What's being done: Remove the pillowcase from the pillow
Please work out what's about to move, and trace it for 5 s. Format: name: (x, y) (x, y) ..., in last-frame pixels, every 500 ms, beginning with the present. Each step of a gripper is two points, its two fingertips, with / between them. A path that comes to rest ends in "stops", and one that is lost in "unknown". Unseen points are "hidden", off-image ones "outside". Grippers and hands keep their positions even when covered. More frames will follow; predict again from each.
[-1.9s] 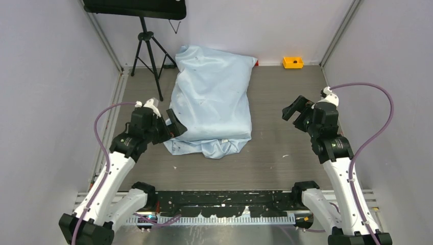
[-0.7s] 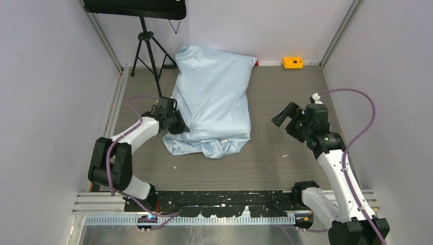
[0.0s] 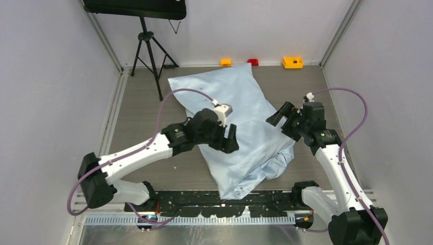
light blue pillowcase: (237, 127) (237, 127) (235, 125) (235, 123) (235, 123) (234, 124) (228, 123) (224, 123) (222, 124) (218, 124) (214, 120)
white pillow with yellow stripe: hidden hidden hidden hidden hidden hidden (222, 116) (221, 116) (220, 116) (217, 114) (213, 112)
robot's left gripper: (225, 141)/(238, 147) (208, 138)/(223, 142) (204, 140)/(219, 144) (213, 141)/(229, 148) (237, 134)/(252, 149) (238, 139)/(239, 140) (232, 123)/(232, 124) (221, 122)/(221, 122) (214, 122)/(215, 122) (205, 122)/(206, 123) (190, 117)/(191, 117)
robot's right gripper: (268, 120)/(282, 131) (275, 139)/(289, 153) (267, 145)/(267, 145) (266, 127)/(267, 128) (264, 123)/(265, 123) (263, 121)/(265, 125) (259, 122)/(268, 134) (249, 144)/(262, 150) (248, 146)/(267, 145) (257, 128)/(258, 128) (246, 115)/(246, 115)

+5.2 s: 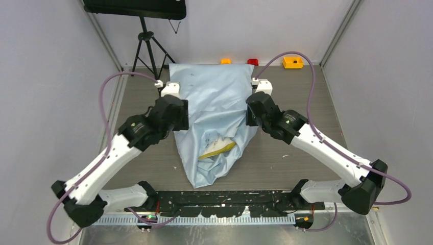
light blue pillowcase: (212, 118) (211, 118) (210, 117) (208, 117) (208, 117) (208, 117) (209, 120) (211, 124) (212, 125) (213, 126) (212, 128)
white pillow with yellow stripe: (212, 112) (211, 112) hidden hidden hidden hidden hidden (210, 110) (211, 113) (213, 119) (214, 123)
robot's left gripper: (174, 118)/(188, 119) (215, 145)/(226, 156) (221, 153)/(226, 162) (209, 145)/(214, 150) (210, 147)/(215, 153) (208, 135)/(217, 146) (209, 140)/(209, 140) (209, 137)/(209, 138) (209, 140)/(210, 141) (212, 152)/(212, 153) (216, 153)/(216, 154)
robot's right gripper: (248, 115)/(248, 115) (243, 114)/(244, 114) (240, 113)/(240, 113) (242, 112)/(242, 112) (241, 112)/(242, 112) (242, 112)/(243, 112) (245, 120)/(253, 120) (234, 141)/(251, 140) (254, 129)/(255, 129) (256, 116)/(256, 116) (255, 117)/(265, 119)

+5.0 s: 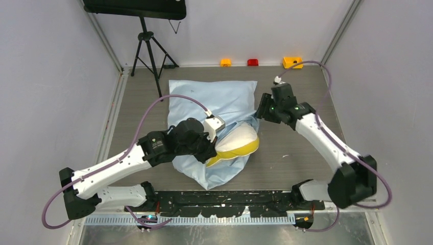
light blue pillowcase: (212, 129) (213, 129) (214, 128) (215, 127) (216, 126) (216, 127) (216, 126) (220, 125) (229, 124) (224, 119) (226, 117)
white pillow with yellow stripe: (214, 124) (216, 124) (217, 123) (217, 122) (217, 121) (217, 122) (217, 122) (221, 121) (229, 120) (224, 117) (227, 117)
robot's left gripper: (216, 153)/(216, 154) (219, 153)/(220, 153) (226, 152)/(226, 152) (230, 151)/(231, 152) (210, 144)/(221, 150) (193, 158)/(205, 164) (206, 150)/(221, 155) (195, 155)/(196, 155) (201, 161)/(204, 162) (209, 162)/(223, 166) (194, 170)/(206, 170)
robot's right gripper: (256, 115)/(267, 118) (263, 121)/(280, 128) (262, 130)/(274, 145) (253, 133)/(261, 146) (254, 138)/(255, 139) (255, 136)/(256, 137) (255, 136)/(256, 137) (260, 134)/(261, 135) (269, 118)/(270, 119) (259, 112)/(260, 114) (260, 106)/(261, 107)

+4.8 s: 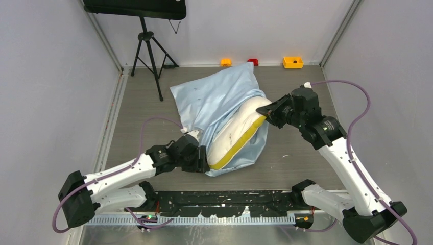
light blue pillowcase: (223, 117) (233, 118) (242, 120) (242, 123) (240, 121) (240, 119) (241, 113) (235, 118) (225, 109) stops
white pillow with yellow stripe: (224, 116) (235, 118) (242, 120) (242, 127) (241, 128) (241, 129) (242, 128) (233, 126) (221, 120) (218, 120) (217, 120)
robot's left gripper: (198, 168)/(209, 169) (194, 164)/(205, 163) (201, 148)/(213, 147) (189, 143)/(205, 142) (203, 148)/(217, 152) (197, 143)/(208, 144) (197, 142)/(208, 141) (188, 133)/(206, 137) (209, 137)/(226, 149) (216, 135)/(234, 151) (204, 126)/(224, 140)
robot's right gripper: (259, 110)/(260, 111) (268, 99)/(269, 101) (272, 99)/(273, 101) (272, 110)/(273, 111) (267, 119)/(268, 120) (268, 117)/(269, 118) (266, 107)/(267, 108) (253, 111)/(254, 112) (239, 115)/(240, 116) (232, 120)/(233, 120) (232, 120)/(233, 120)

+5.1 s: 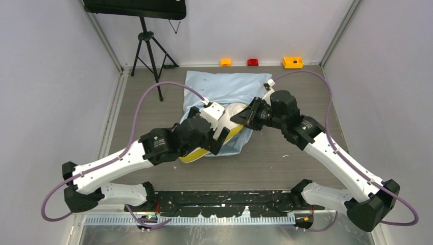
light blue pillowcase: (224, 109) (224, 109) (219, 110) (215, 115) (210, 116) (209, 112) (209, 113) (207, 114) (206, 112) (214, 110) (224, 111)
white pillow with yellow stripe: (216, 120) (216, 120) (210, 120) (204, 123) (200, 124) (195, 125) (194, 127) (194, 127) (195, 125) (199, 124) (203, 124)
robot's left gripper: (203, 125)/(223, 140) (212, 129)/(229, 143) (207, 131)/(208, 132) (191, 132)/(192, 132) (187, 132)/(188, 133) (174, 130)/(176, 131) (171, 131)/(173, 132) (174, 130)/(175, 131) (172, 132)/(173, 132) (171, 132)/(172, 133) (167, 131)/(168, 132)
robot's right gripper: (232, 120)/(233, 120) (231, 120)/(232, 121) (237, 114)/(251, 119) (237, 125)/(253, 124) (231, 124)/(246, 121) (248, 107)/(255, 109) (250, 106)/(263, 111) (237, 113)/(252, 112) (241, 113)/(258, 112) (254, 109)/(270, 113) (262, 106)/(273, 109)

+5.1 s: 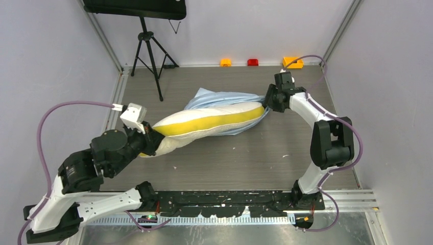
light blue pillowcase: (225, 112) (255, 100) (276, 85) (297, 88) (308, 86) (307, 77) (298, 77) (280, 91) stops
white pillow with yellow stripe: (204, 125) (216, 126) (244, 117) (220, 115) (202, 114) (213, 102) (219, 99) (219, 101) (216, 105) stops
robot's left gripper: (163, 131)/(164, 131) (168, 127)/(170, 128) (186, 128)/(187, 128) (159, 119)/(160, 119) (147, 125)/(149, 124) (164, 126)/(166, 126) (197, 126)/(199, 126) (180, 119)/(202, 121) (163, 121)/(185, 121) (146, 123)/(167, 119) (141, 123)/(161, 118)
robot's right gripper: (265, 106)/(275, 110) (285, 87)/(291, 91) (312, 71)/(312, 72) (330, 70)/(330, 71) (341, 62)/(341, 62) (325, 45)/(326, 46) (284, 32)/(284, 32) (284, 51)/(298, 60) (289, 93)/(304, 100) (286, 117)/(303, 123) (288, 111)/(305, 117)

